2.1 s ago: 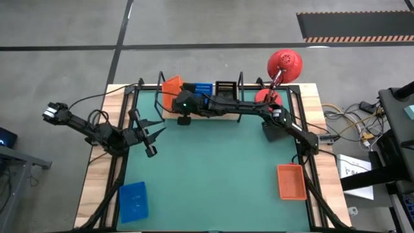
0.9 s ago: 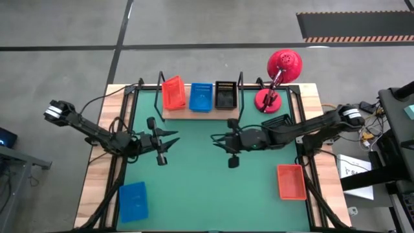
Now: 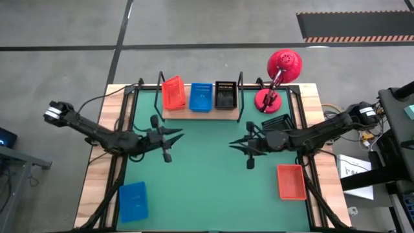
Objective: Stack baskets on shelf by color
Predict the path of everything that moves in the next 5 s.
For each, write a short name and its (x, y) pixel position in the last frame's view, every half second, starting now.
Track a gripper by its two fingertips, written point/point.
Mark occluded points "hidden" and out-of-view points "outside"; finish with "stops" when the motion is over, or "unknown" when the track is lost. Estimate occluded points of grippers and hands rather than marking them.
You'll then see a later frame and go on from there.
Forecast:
orange plastic basket: (173, 93) (173, 93) (173, 93) (173, 94) (173, 96) (171, 99) (171, 100) (171, 101) (171, 102) (171, 101) (171, 98)
robot's left gripper: (182, 130)/(184, 133) (179, 124)/(180, 125) (177, 102)/(179, 108) (179, 100)/(181, 105) (177, 107)/(177, 107) (176, 108)/(176, 108) (177, 110)/(177, 110) (177, 107)/(177, 112) (178, 111)/(178, 116) (177, 111)/(177, 114) (173, 116)/(172, 120)

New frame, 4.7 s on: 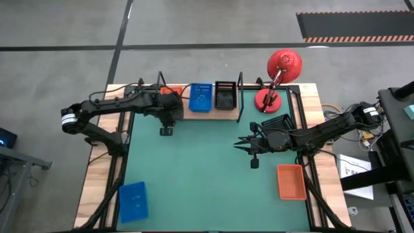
robot's left gripper: (176, 117)/(176, 120) (171, 109)/(171, 113) (177, 117)/(178, 120) (175, 95)/(176, 99) (177, 100)/(178, 103) (179, 105)/(180, 109) (177, 108)/(177, 112) (175, 118)/(175, 119) (182, 112)/(182, 112) (191, 128)/(191, 128) (194, 157)/(194, 157)
robot's right gripper: (233, 146)/(233, 145) (233, 146)/(233, 145) (233, 146)/(233, 145) (233, 146)/(233, 145) (234, 146)/(234, 145) (234, 146)/(234, 145) (234, 146)/(234, 145) (234, 146)/(234, 145) (234, 147)/(234, 145) (233, 149)/(233, 147) (231, 156)/(231, 154)

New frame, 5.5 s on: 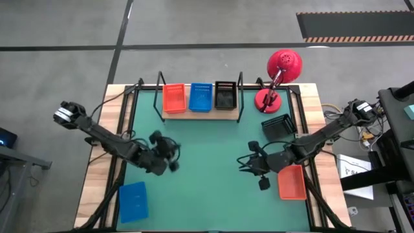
robot's left gripper: (181, 146)/(181, 146) (180, 111)/(180, 111) (180, 112)/(180, 112) (186, 119)/(186, 119) (193, 142)/(193, 142) (193, 147)/(193, 147) (199, 170)/(199, 170) (156, 199)/(156, 199) (154, 209)/(155, 210) (146, 205)/(155, 207) (138, 199)/(147, 201)

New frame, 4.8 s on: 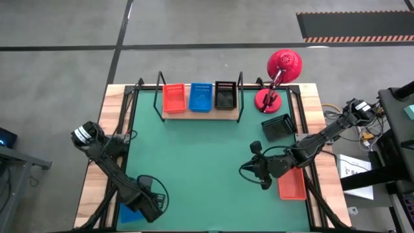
blue plastic basket: (133, 202) (130, 200) (164, 183) (197, 163) (201, 154) (201, 153) (201, 153) (201, 153) (200, 153) (201, 151) (199, 146)
robot's left gripper: (139, 200)/(148, 202) (140, 197)/(144, 198) (169, 194)/(169, 194) (198, 171)/(198, 171) (197, 162)/(196, 164) (197, 164)/(194, 167) (194, 156)/(194, 157) (182, 144)/(182, 144) stops
robot's right gripper: (241, 168)/(241, 167) (241, 168)/(241, 167) (241, 168)/(241, 167) (240, 169)/(240, 168) (240, 169)/(239, 168) (238, 171)/(238, 166) (225, 174)/(223, 167) (212, 170)/(210, 163) (209, 166)/(207, 160) (207, 163)/(206, 162) (202, 161)/(202, 161)

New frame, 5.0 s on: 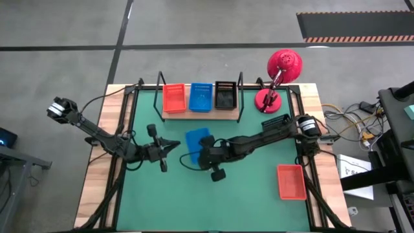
blue plastic basket: (199, 146) (197, 120) (199, 105) (201, 93) (201, 98) stops
robot's left gripper: (180, 142)/(180, 142) (177, 134)/(177, 135) (177, 134)/(177, 134) (176, 133)/(176, 134) (176, 133)/(176, 133) (176, 133)/(177, 134) (176, 133)/(177, 134) (177, 133)/(177, 133) (183, 131)/(183, 131) (191, 133)/(191, 133) (195, 133)/(195, 133)
robot's right gripper: (202, 161)/(202, 161) (198, 136)/(198, 136) (199, 107)/(199, 107) (197, 106)/(197, 106) (198, 107)/(198, 105) (201, 106)/(201, 101) (193, 104)/(193, 103) (192, 111)/(192, 111) (211, 139)/(211, 139) (233, 133)/(233, 133) (239, 134)/(239, 134)

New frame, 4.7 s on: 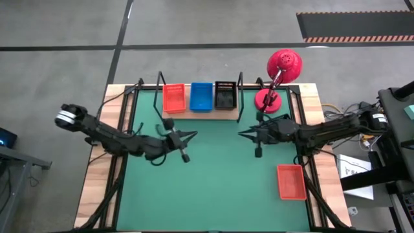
robot's left gripper: (196, 132)/(196, 132) (182, 125)/(182, 125) (180, 105)/(180, 105) (184, 107)/(184, 107) (181, 108)/(181, 108) (179, 108)/(179, 108) (180, 104)/(180, 104) (180, 106)/(180, 106) (184, 107)/(184, 107) (193, 118)/(193, 118) (194, 129)/(194, 129)
robot's right gripper: (237, 133)/(237, 133) (239, 134)/(239, 134) (239, 133)/(239, 133) (239, 133)/(239, 133) (239, 134)/(239, 134) (239, 134)/(239, 134) (239, 134)/(239, 134) (239, 134)/(239, 134) (239, 133)/(239, 133) (240, 146)/(240, 146) (243, 165)/(243, 165)

